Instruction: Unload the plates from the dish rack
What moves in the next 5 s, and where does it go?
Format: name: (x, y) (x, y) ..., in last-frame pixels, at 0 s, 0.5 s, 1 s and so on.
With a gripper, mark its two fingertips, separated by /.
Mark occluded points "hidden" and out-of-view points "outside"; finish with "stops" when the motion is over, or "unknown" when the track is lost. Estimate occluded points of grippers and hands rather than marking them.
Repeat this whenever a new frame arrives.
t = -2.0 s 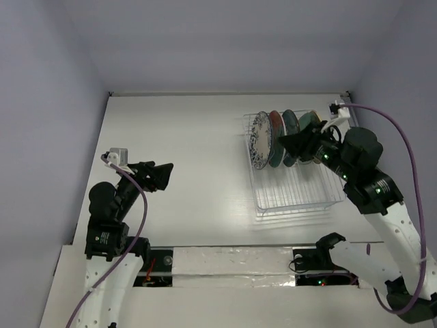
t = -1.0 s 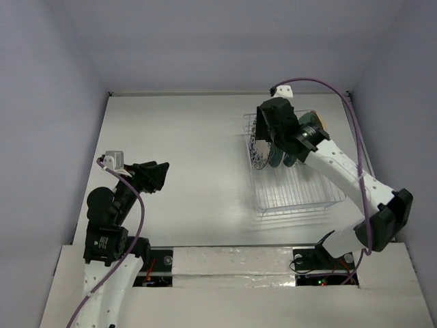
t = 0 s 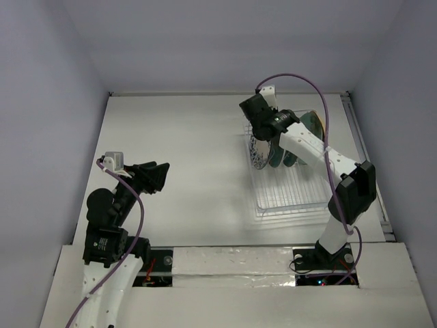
white plate with blue floral rim: (260, 140) (266, 110) (202, 140) (174, 159) (175, 168) stops
red plate with teal flower: (275, 139) (275, 139) (275, 139) (275, 139) (275, 139) (275, 139) (275, 139) (275, 139) (276, 138) (282, 129) (238, 141)
right gripper: (257, 133)/(262, 135) (276, 111)/(279, 113) (217, 133)/(220, 136) (191, 150)/(194, 154) (188, 161)/(196, 165) (194, 160)/(205, 162) (265, 134)/(279, 137) (270, 136)/(282, 137) (273, 134)/(278, 135) (283, 127)/(288, 128) (246, 138)/(250, 141)

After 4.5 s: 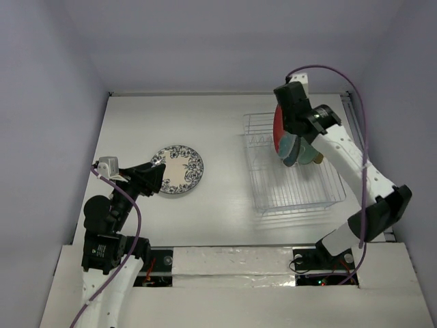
red plate with teal flower: (285, 128) (241, 140) (198, 152) (178, 162) (178, 167) stops
dark teal plate: (290, 138) (290, 138) (290, 138) (290, 138) (290, 138) (290, 138) (290, 138) (290, 138) (289, 138) (291, 133) (284, 121)
right gripper: (286, 126)/(290, 127) (248, 138)/(252, 140) (211, 150)/(214, 153) (192, 160)/(197, 163) (189, 167)/(201, 169) (209, 160)/(223, 162) (243, 144)/(258, 148) (277, 133)/(293, 137) (286, 138)/(297, 140) (291, 135)/(295, 136) (292, 132)/(296, 134)

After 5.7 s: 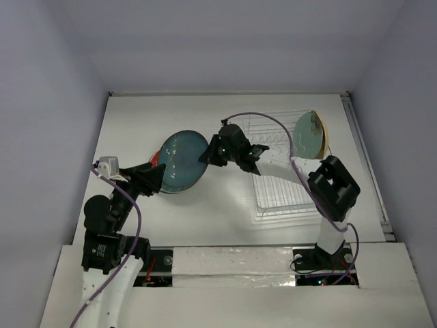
dark teal plate: (183, 161) (176, 166) stops
light green plate with flower: (308, 138) (308, 138) (308, 138) (308, 138) (308, 138) (308, 138) (308, 138) (307, 136) (304, 129) (299, 120) (249, 135)
right gripper: (199, 159)/(202, 163) (190, 167)/(196, 171) (191, 175)/(201, 175) (223, 171)/(235, 171) (289, 154)/(301, 157) (306, 149)/(317, 153) (305, 148)/(315, 152) (305, 151)/(311, 153) (307, 149)/(311, 152) (309, 146)/(311, 150) (262, 154)/(265, 158)

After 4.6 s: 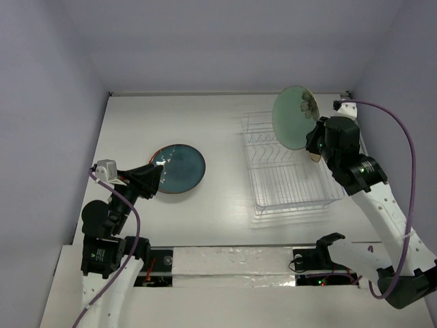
light green plate with flower: (296, 118) (242, 137) (188, 157) (180, 161) (178, 165) stops
tan plate with bird design: (315, 135) (315, 135) (315, 135) (315, 135) (315, 135) (315, 135) (315, 135) (316, 136) (320, 135) (324, 133) (307, 131)
white wire dish rack: (291, 160) (291, 160) (291, 160) (291, 160) (291, 160) (291, 160) (291, 160) (289, 158) (289, 155) (291, 154) (280, 155)
right gripper: (307, 145)/(309, 150) (255, 156)/(258, 160) (203, 167)/(207, 170) (199, 171)/(203, 174) (202, 174)/(206, 179) (239, 158)/(247, 163) (296, 134)/(309, 138) (305, 136)/(315, 138) (311, 134)/(317, 136) (315, 132)/(320, 134) (296, 134)/(301, 134)

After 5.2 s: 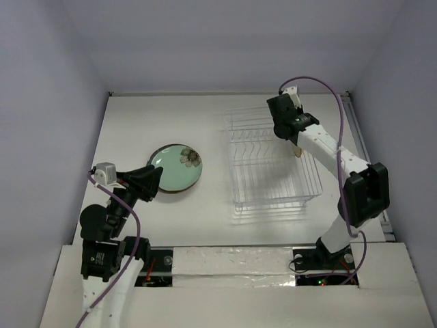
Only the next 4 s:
tan plate with bird design: (296, 131) (309, 128) (280, 127) (251, 126) (211, 139) (178, 165) (174, 163) (175, 167) (175, 167)
white wire dish rack: (272, 156) (283, 152) (281, 152) (278, 152) stops
right gripper: (283, 135)/(288, 135) (288, 137)/(293, 138) (274, 133)/(278, 135) (260, 129)/(264, 132) (229, 138)/(233, 142) (195, 162)/(198, 165) (187, 162)/(192, 165) (185, 172)/(197, 176) (208, 170)/(209, 178)

